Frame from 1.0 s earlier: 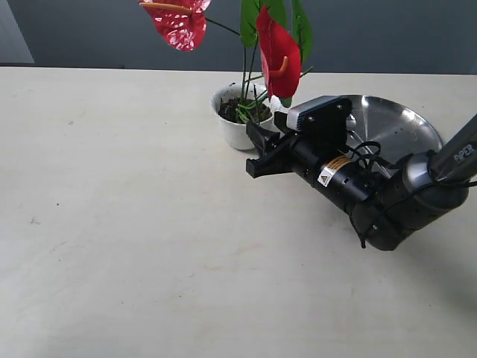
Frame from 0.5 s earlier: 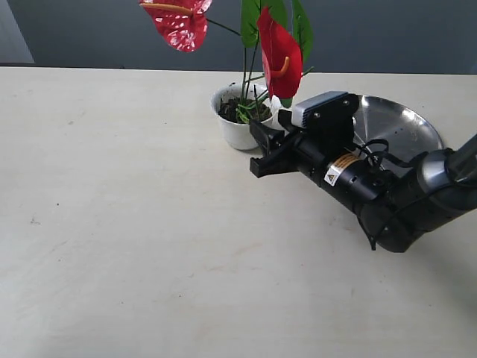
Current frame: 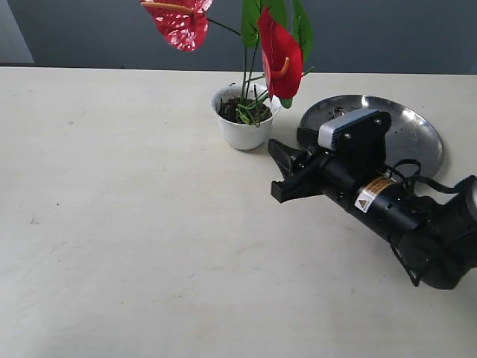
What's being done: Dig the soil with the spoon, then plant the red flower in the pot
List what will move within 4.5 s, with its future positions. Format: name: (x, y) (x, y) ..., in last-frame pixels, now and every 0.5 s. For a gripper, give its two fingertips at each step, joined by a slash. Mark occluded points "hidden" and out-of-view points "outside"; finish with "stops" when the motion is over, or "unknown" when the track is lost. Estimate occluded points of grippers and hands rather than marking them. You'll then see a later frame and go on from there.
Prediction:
black robot gripper: (270, 142)/(299, 131) (311, 146)/(316, 139) (367, 130)/(374, 120) (440, 119)/(450, 106) outside outside outside outside outside outside

